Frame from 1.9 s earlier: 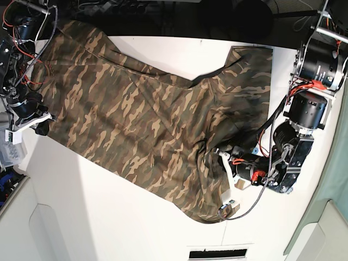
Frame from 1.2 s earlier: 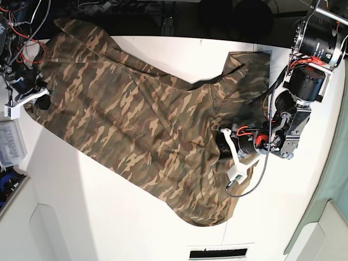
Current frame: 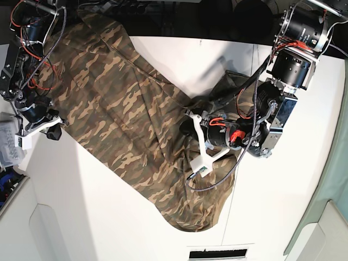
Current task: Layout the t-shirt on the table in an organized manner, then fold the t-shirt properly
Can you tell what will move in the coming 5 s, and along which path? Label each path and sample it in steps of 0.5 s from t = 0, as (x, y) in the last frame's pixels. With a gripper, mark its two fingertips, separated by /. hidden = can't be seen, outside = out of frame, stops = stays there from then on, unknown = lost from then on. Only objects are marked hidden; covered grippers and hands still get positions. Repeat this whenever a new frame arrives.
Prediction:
camouflage t-shirt: (147, 118) (154, 123) (156, 124) (155, 124) (154, 125) (154, 125) (154, 125) (155, 124) (157, 123) (158, 123) (160, 122)
robot's left gripper: (180, 129)/(178, 128) (210, 129)/(209, 128) (201, 143)/(200, 143) (187, 138)/(186, 137) (182, 112)/(181, 111) (210, 115)/(208, 114) (214, 124)/(206, 119) (225, 140)/(212, 136) (230, 137)/(221, 136) (232, 132)/(231, 131) (233, 128)/(232, 127)
robot's right gripper: (59, 139)/(59, 139) (61, 108)/(61, 108) (74, 97)/(73, 97) (57, 142)/(57, 142) (66, 123)/(66, 123) (71, 107)/(71, 107) stops

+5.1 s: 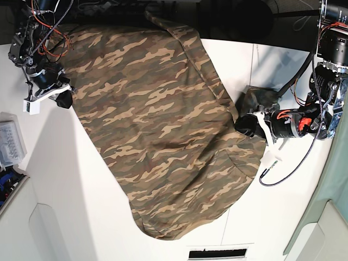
camouflage t-shirt: (160, 122) (160, 121) (164, 122) (167, 122) (167, 122) (169, 124) (166, 128) stops
robot's left gripper: (237, 127)/(232, 125) (242, 111)/(241, 111) (263, 113)/(262, 112) (274, 148)/(266, 144) (231, 96)/(224, 91) (244, 115)/(240, 114) (218, 148)/(213, 146) (224, 156)/(219, 154) (229, 100)/(218, 90) (225, 93)/(208, 85) (217, 84)/(200, 76)
robot's right gripper: (70, 106)/(70, 106) (70, 106)/(69, 106) (58, 105)/(58, 105) (58, 134)/(47, 130) (91, 121)/(84, 119) (62, 131)/(62, 131) (52, 119)/(52, 119) (68, 81)/(60, 78) (76, 89)/(67, 87) (75, 94)/(65, 91) (75, 94)/(65, 92)

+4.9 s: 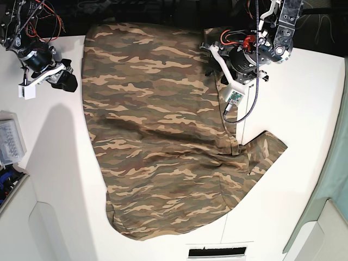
camouflage t-shirt: (166, 128) (166, 128) (167, 128) (170, 126) (173, 125) (173, 125) (151, 126) (135, 127) (138, 128) (140, 129) (140, 129)
robot's left gripper: (217, 83)/(201, 75) (216, 83)/(207, 78) (216, 88)/(214, 87) (245, 96)/(244, 96) (287, 91)/(276, 87) (242, 85)/(232, 81) (229, 88)/(220, 85) (206, 87)/(197, 81) stops
robot's right gripper: (75, 94)/(65, 92) (75, 94)/(65, 92) (75, 94)/(65, 92) (74, 94)/(64, 92) (57, 102)/(44, 96) (92, 85)/(80, 83) (57, 104)/(57, 104) (81, 108)/(76, 108) (60, 105)/(44, 104) (40, 92)/(28, 86) (41, 88)/(41, 88)

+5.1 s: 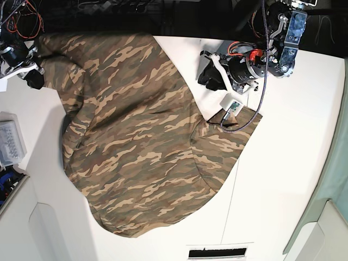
camouflage t-shirt: (140, 129) (140, 129) (140, 129) (140, 129) (139, 129) (134, 127) (137, 125) (164, 121) (190, 128) (190, 128) (187, 127)
robot's left gripper: (204, 86)/(195, 80) (164, 80)/(156, 75) (144, 57)/(136, 50) (144, 56)/(137, 50) (134, 56)/(131, 54) (159, 62)/(156, 60) (174, 77)/(171, 75) (236, 112)/(233, 111) (245, 137)/(242, 136) (228, 116)/(225, 115) (224, 97)/(221, 96)
robot's right gripper: (40, 90)/(40, 90) (37, 101)/(36, 100) (39, 101)/(34, 99) (37, 99)/(37, 99) (34, 100)/(33, 100) outside outside (0, 107)/outside (46, 101)/(36, 96) (121, 101)/(107, 98) (111, 102)/(108, 101)

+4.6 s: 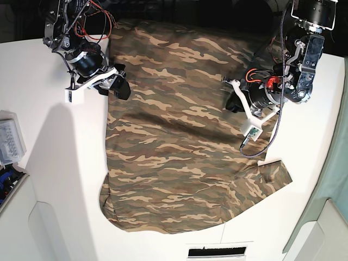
camouflage t-shirt: (190, 128) (186, 127) (182, 126) (181, 127) (184, 127) (177, 125) (174, 125) (174, 124) (173, 123) (176, 124) (177, 125)
robot's left gripper: (225, 110)/(222, 108) (223, 95)/(220, 94) (223, 89)/(220, 87) stops
robot's right gripper: (126, 102)/(112, 99) (107, 101)/(106, 101) (63, 120)/(62, 119) (69, 121)/(54, 114) (120, 127)/(115, 124) (92, 142)/(91, 142) (118, 121)/(118, 121) (98, 124)/(86, 122) (58, 130)/(47, 125) (103, 133)/(93, 128) (118, 130)/(117, 130)

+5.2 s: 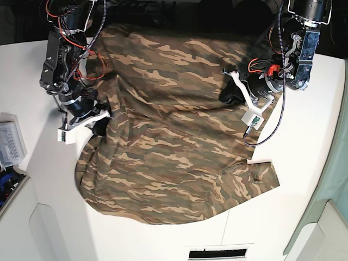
camouflage t-shirt: (176, 125) (165, 119) (161, 118) (163, 119) (164, 120) (166, 121) (169, 122) (173, 123) (167, 123) (161, 124) (162, 124)
robot's left gripper: (224, 90)/(221, 89) (237, 94)/(234, 93) (246, 109)/(243, 107) (245, 108)/(243, 106) (238, 129)/(237, 128) (219, 148)/(219, 147) (243, 143)/(242, 142) (254, 113)/(253, 111) (248, 143)/(246, 142) (240, 152)/(235, 148) (240, 125)/(234, 120)
robot's right gripper: (106, 135)/(106, 135) (19, 122)/(18, 122) (21, 121)/(13, 114) (55, 125)/(55, 125) (42, 95)/(42, 95) (36, 101)/(36, 101) (42, 138)/(42, 138) (56, 129)/(56, 129) (47, 102)/(47, 102) (29, 118)/(29, 118) (32, 68)/(22, 64)

